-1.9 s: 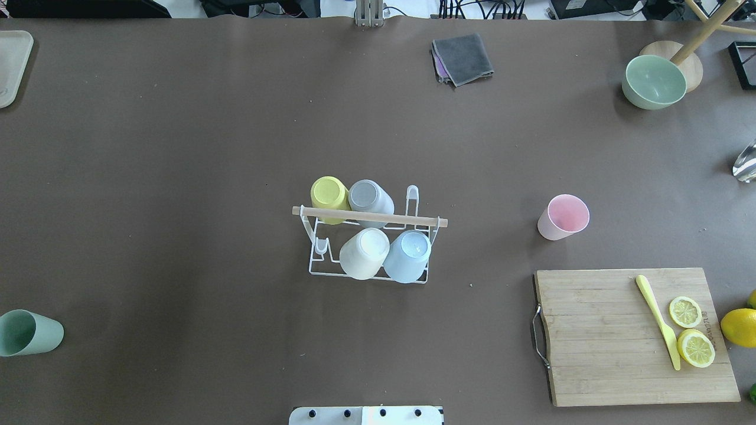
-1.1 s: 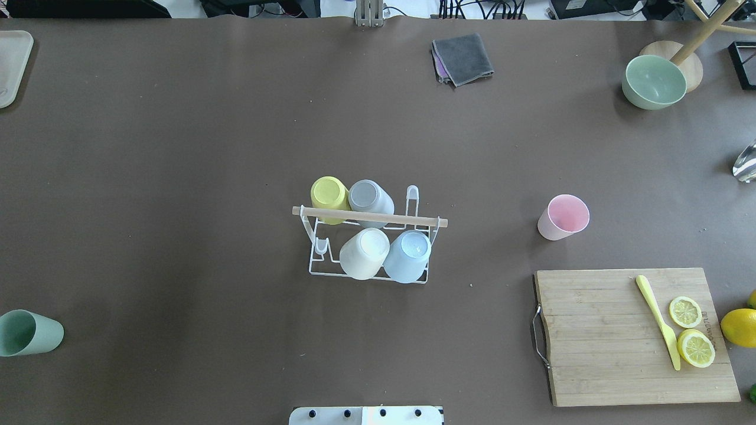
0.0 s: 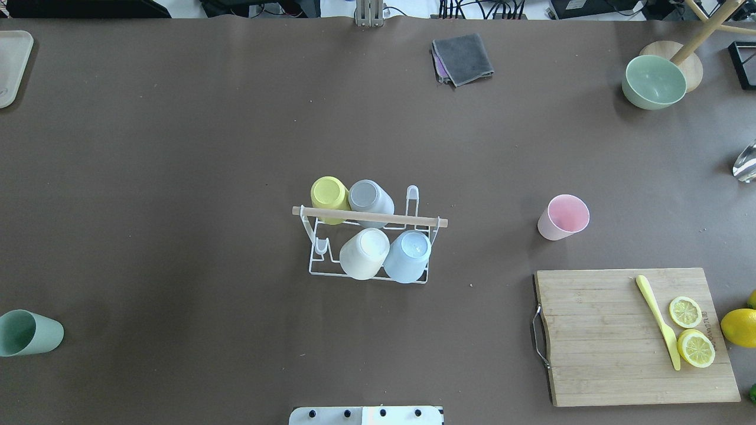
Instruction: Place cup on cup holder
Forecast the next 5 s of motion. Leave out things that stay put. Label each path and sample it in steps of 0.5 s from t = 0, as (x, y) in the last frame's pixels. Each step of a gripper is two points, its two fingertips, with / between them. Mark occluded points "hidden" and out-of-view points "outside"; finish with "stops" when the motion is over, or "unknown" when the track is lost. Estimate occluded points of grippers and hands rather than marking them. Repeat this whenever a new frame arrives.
robot's left gripper: outside outside outside outside outside outside/(3, 251) outside/(17, 257) outside/(38, 270) (8, 305)/(52, 288) (13, 319)/(57, 302) (19, 330)/(63, 314)
robot's right gripper: outside outside outside outside outside (721, 100)/outside (664, 118)/(710, 116) (612, 131)/(659, 127) (579, 146)/(625, 140) (549, 146)/(595, 139) (535, 165)/(578, 156)

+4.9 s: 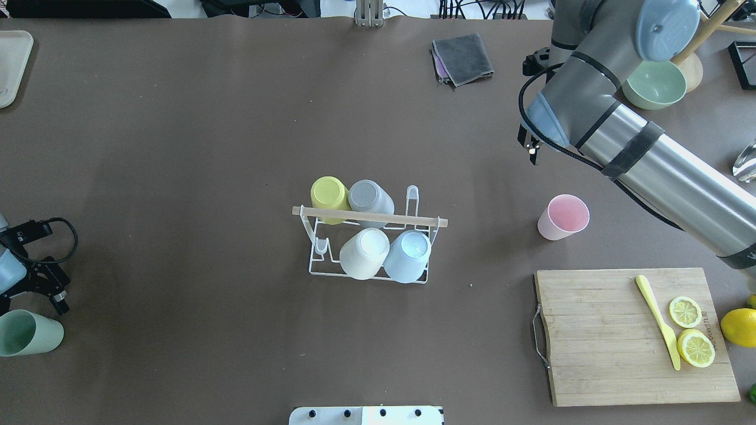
mint green cup: (30, 333) (30, 333) (30, 330) (31, 323) (31, 316) (32, 312) hidden hidden hidden hidden hidden
robot's left gripper: (18, 329)/(62, 313) (19, 336)/(62, 321) (27, 339)/(61, 327) (31, 338)/(62, 327) (35, 334)/(66, 322) (23, 304)/(54, 291) outside/(12, 226) outside outside outside outside
robot's right gripper: (536, 163)/(580, 154) (533, 178)/(573, 165) (518, 199)/(557, 183) (534, 207)/(569, 182) (544, 210)/(575, 185) (546, 221)/(575, 196) (543, 230)/(571, 206) (545, 234)/(574, 210) (546, 236)/(573, 213) (548, 234)/(568, 217) (546, 226)/(567, 208)

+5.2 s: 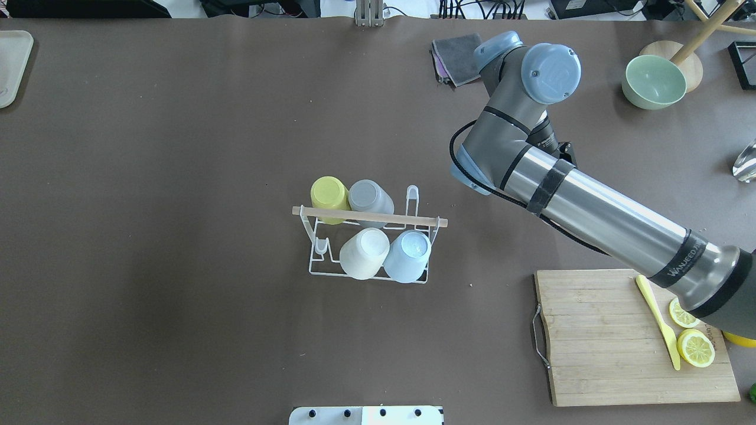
mint green cup: hidden hidden hidden hidden (45, 114) (128, 170) (205, 214) (264, 217) (289, 222) (308, 227) (316, 238)
pink cup: hidden (575, 183) (586, 161) (590, 141) (555, 140) (514, 140) (475, 137) (447, 124) (432, 136) (419, 152) (412, 166)
robot's left gripper: outside outside outside outside (50, 83)/(62, 109) (141, 133)/(149, 165) (203, 187)/(207, 227) (263, 185)/(270, 233) (296, 183)/(305, 227) (309, 197)/(318, 239) (322, 223)/(330, 266)
robot's right gripper: (549, 219)/(569, 200) (557, 193)/(577, 175) (568, 167)/(587, 153) (579, 146)/(595, 133) (543, 145)/(554, 128) (515, 137)/(524, 116) (460, 141)/(470, 117) (436, 127)/(448, 103) (421, 140)/(437, 113) (405, 163)/(423, 133) (390, 179)/(411, 149)

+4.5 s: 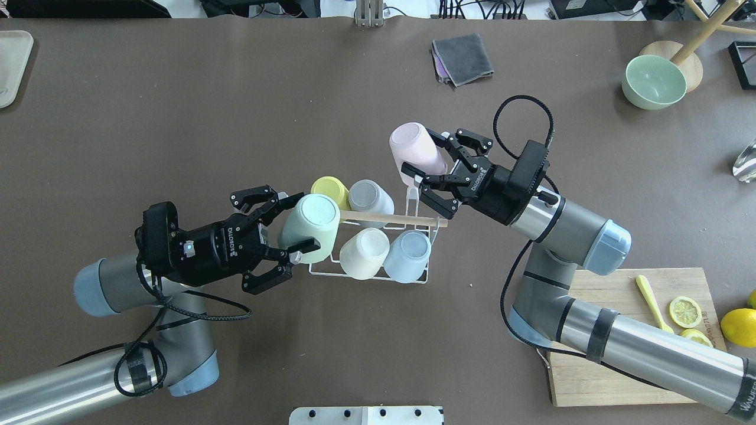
mint green cup: (310, 228) (317, 239) (323, 247) (320, 230) (322, 228) (323, 229) (323, 230) (324, 237) (322, 250) (320, 256) (320, 256)
pink cup: (418, 153) (412, 166) (406, 179) (412, 194) (411, 201) stops
robot's left gripper: (310, 199)/(319, 241) (323, 224)/(330, 267) (324, 221)/(332, 262) (318, 202)/(328, 241) (324, 200)/(334, 238) (322, 201)/(333, 239) (322, 203)/(333, 241) (323, 205)/(334, 242) (316, 200)/(330, 253) (310, 195)/(324, 249) (317, 168)/(334, 219)
robot's right gripper: (404, 164)/(423, 134) (390, 180)/(410, 150) (392, 191)/(412, 161) (395, 195)/(416, 164) (400, 197)/(428, 156) (428, 184)/(450, 143) (503, 192)/(519, 160) (588, 190)/(613, 171) (674, 177)/(714, 171) outside outside

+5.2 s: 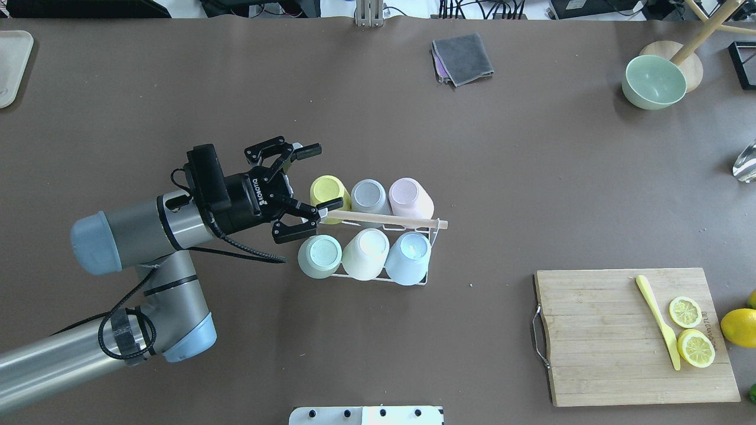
robot's left gripper: (323, 148)/(343, 198) (319, 108)/(345, 153) (286, 103)/(317, 138) (228, 105)/(262, 135) (163, 118)/(202, 140) (50, 104)/(93, 121) outside outside outside outside outside

